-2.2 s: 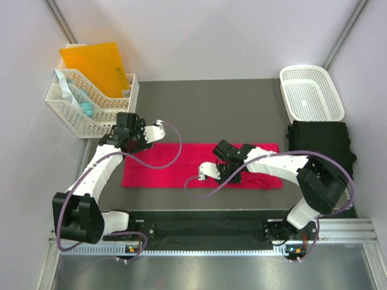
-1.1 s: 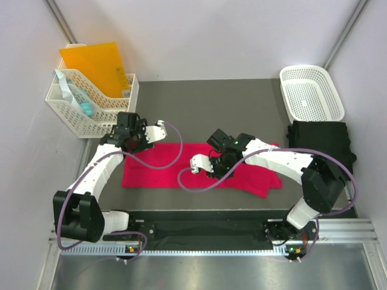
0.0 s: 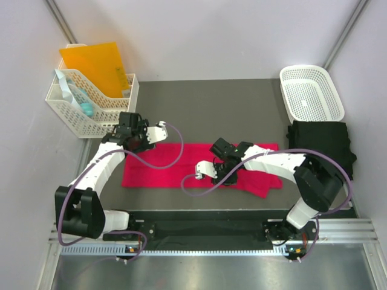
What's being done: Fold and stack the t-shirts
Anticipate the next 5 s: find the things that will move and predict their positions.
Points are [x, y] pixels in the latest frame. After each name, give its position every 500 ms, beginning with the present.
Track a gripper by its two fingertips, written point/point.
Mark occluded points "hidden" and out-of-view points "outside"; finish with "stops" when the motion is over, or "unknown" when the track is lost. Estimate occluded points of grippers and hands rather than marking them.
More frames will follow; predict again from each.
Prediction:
robot's left gripper: [135, 132]/[140, 146] [136, 131]/[140, 145] [137, 128]/[142, 143] [138, 126]/[143, 141] [143, 132]/[143, 132] [143, 131]/[143, 131] [142, 150]/[142, 151] [137, 156]/[137, 165] [133, 160]/[133, 168] [133, 164]/[133, 164] [130, 161]/[130, 161]
robot's right gripper: [226, 184]/[225, 180] [226, 183]/[226, 183] [222, 183]/[222, 181] [227, 158]/[227, 158] [247, 146]/[247, 146] [256, 151]/[256, 151] [262, 149]/[262, 149] stops

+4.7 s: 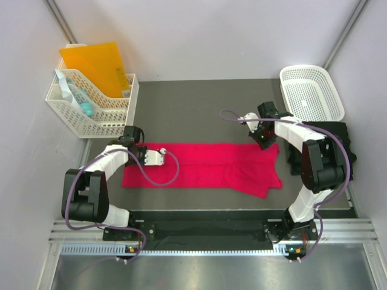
robot's left gripper: [133, 160]/[133, 160] [128, 164]/[128, 166] [126, 141]/[128, 160] [130, 140]/[132, 159] [133, 144]/[133, 144] [136, 148]/[136, 148] [133, 145]/[133, 145] [133, 145]/[133, 145] [133, 145]/[133, 145] [128, 132]/[135, 149] [125, 117]/[134, 135]
robot's right gripper: [263, 149]/[263, 148] [263, 149]/[263, 149] [264, 154]/[265, 153] [265, 156]/[266, 155] [266, 158]/[266, 158] [266, 158]/[266, 158] [267, 158]/[267, 158] [267, 150]/[267, 150] stops

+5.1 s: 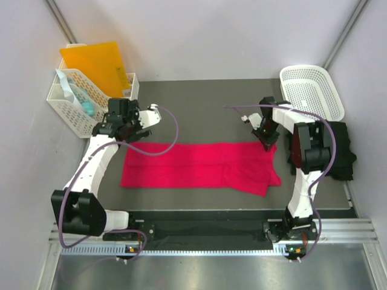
red t-shirt: [203, 167] [208, 159] [212, 150] [214, 144] [214, 144] [215, 143] [215, 142] [215, 141] [215, 141] [216, 143] [218, 148]
robot's left gripper: [125, 114]/[135, 133] [129, 122]/[136, 142] [132, 124]/[136, 145] [137, 128]/[140, 149] [138, 127]/[146, 145] [95, 115]/[118, 122] [89, 117]/[112, 120] [85, 111]/[110, 114] [85, 105]/[110, 108] [85, 104]/[110, 107] [95, 99]/[118, 104]
robot's right gripper: [267, 150]/[267, 150] [267, 134]/[267, 134] [264, 112]/[264, 112] [258, 105]/[262, 99] [253, 110]/[260, 98] [225, 160]/[222, 146] [177, 186]/[170, 173] [172, 188]/[167, 176] [170, 189]/[166, 180] [169, 187]/[169, 187] [186, 204]/[186, 204]

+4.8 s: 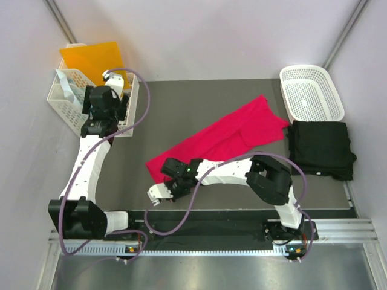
red t-shirt: [217, 145] [219, 152] [220, 155] [220, 155] [220, 155] [220, 155] [220, 155] [220, 155] [218, 152] [210, 144] [202, 139]
robot's left gripper: [91, 104]/[115, 108] [103, 95]/[125, 101] [140, 104]/[156, 114] [185, 101]/[195, 108] [210, 116]/[217, 121] [220, 118]/[225, 121] [227, 124]/[231, 127] [227, 126]/[228, 127] [226, 126]/[226, 126] [208, 113]/[208, 113] [194, 109]/[194, 109]
robot's right gripper: [177, 194]/[177, 194] [199, 214]/[195, 207] [192, 192]/[186, 173] [249, 80]/[265, 63] [263, 93]/[279, 75] [264, 91]/[280, 74] [261, 92]/[276, 76] [261, 92]/[275, 77] [260, 92]/[274, 78] [258, 92]/[272, 78] [255, 93]/[268, 79]

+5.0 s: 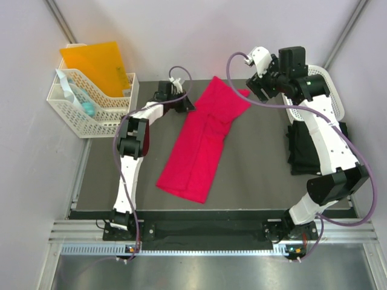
red t-shirt: [203, 139] [199, 138] [197, 137] [197, 137] [197, 137] [197, 137] [197, 137] [200, 141] [204, 148] stops
robot's left gripper: [195, 110]/[195, 110] [181, 109]/[190, 105] [168, 113]/[182, 109] [136, 88]/[155, 91] [121, 81]/[142, 88] [119, 72]/[141, 79] [118, 70]/[140, 77] [114, 67]/[136, 74] [115, 66]/[137, 71] [118, 76]/[139, 82] [117, 77]/[138, 82]
robot's right gripper: [256, 93]/[269, 79] [251, 95]/[264, 80] [236, 131]/[241, 113] [230, 170]/[224, 153] [211, 185]/[202, 170] [213, 192]/[204, 179] [204, 192]/[201, 187] [207, 195]/[207, 195] [227, 214]/[223, 207] [204, 208]/[197, 193] [198, 208]/[196, 192]

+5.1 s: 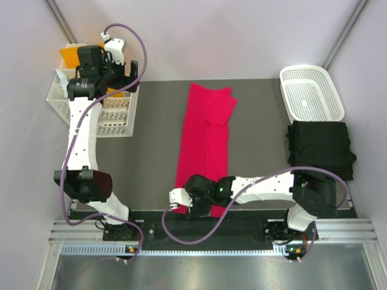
red t-shirt: [204, 149] [204, 149] [204, 149] [204, 151] [205, 154] [207, 153] [207, 145] [207, 136] [207, 131] stops
robot's left gripper: [117, 76]/[138, 82] [115, 74]/[137, 80] [115, 74]/[137, 80] [114, 73]/[136, 79] [113, 71]/[135, 77] [114, 69]/[136, 75] [121, 80]/[142, 85] [127, 81]/[146, 87] [131, 86]/[149, 91] stops
robot's right gripper: [197, 210]/[196, 194] [197, 215]/[196, 200] [199, 213]/[199, 198] [196, 211]/[196, 199] [194, 208]/[194, 208] [202, 202]/[202, 202] [207, 181]/[207, 181] [202, 154]/[202, 154] [202, 136]/[202, 136] [201, 134]/[200, 134] [203, 137]/[199, 119]

